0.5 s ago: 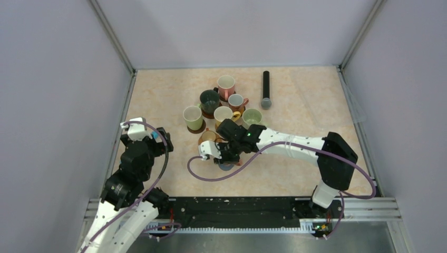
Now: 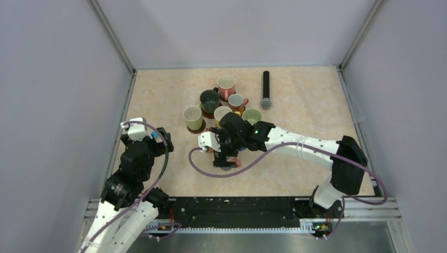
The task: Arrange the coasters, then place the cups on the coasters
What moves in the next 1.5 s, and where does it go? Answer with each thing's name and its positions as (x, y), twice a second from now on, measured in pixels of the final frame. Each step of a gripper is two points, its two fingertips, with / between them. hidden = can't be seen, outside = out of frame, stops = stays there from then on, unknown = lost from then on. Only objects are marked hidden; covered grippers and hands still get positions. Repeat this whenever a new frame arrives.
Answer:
robot's left gripper: (146, 138)/(168, 133) (155, 134)/(177, 134) (166, 133)/(187, 136) (166, 133)/(187, 137)
robot's right gripper: (221, 165)/(218, 143) (224, 139)/(239, 121) (250, 127)/(274, 122) (261, 127)/(285, 124)

